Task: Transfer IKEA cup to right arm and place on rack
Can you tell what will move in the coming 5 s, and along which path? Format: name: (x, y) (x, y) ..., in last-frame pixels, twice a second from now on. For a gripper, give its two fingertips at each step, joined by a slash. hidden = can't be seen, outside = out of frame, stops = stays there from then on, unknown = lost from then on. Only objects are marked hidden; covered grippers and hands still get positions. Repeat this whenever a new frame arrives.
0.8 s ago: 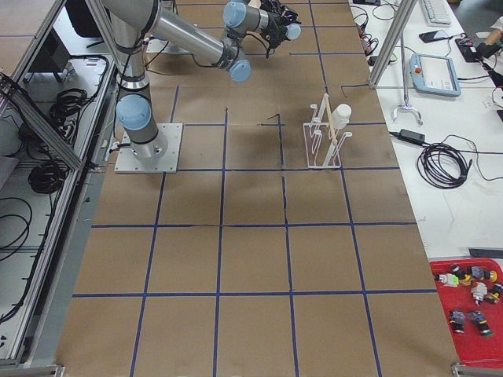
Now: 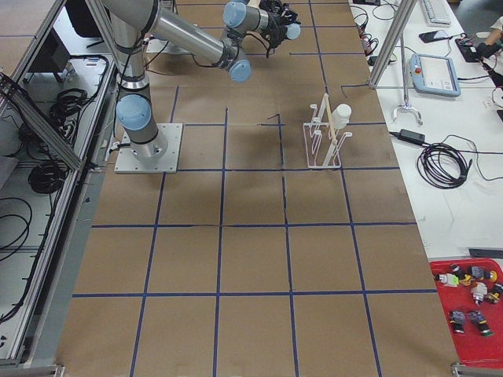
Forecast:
light blue cup: (292, 31) (294, 31) (299, 33) (311, 40) (325, 55) (335, 78) (345, 101) (355, 123) stops
robot's left gripper: (289, 25)/(280, 24) (293, 17)/(277, 16) (299, 5)/(285, 3) (312, 2)/(304, 1) (316, 4)/(315, 7) (294, 1)/(296, 8) outside stops
robot's right gripper: (300, 25)/(292, 38) (301, 25)/(292, 38) (308, 25)/(299, 39) (320, 33)/(314, 50) (330, 50)/(331, 67) (336, 73)/(339, 88) (351, 94)/(357, 107) (362, 117)/(368, 130) (366, 121)/(373, 134) (365, 117)/(371, 129) (360, 118)/(366, 131)

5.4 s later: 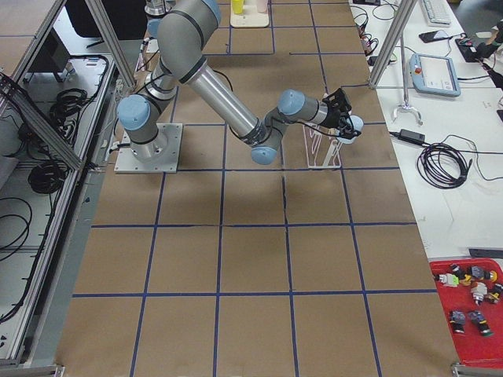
light blue cup: (351, 130) (349, 133) (347, 137) (345, 141) stops
robot's right gripper: (355, 121)/(361, 134) (354, 117)/(361, 134) (356, 104)/(363, 123) (335, 94)/(340, 114) (302, 70)/(305, 89) (266, 48)/(266, 65) (248, 49)/(248, 63) (246, 53)/(246, 68) stops

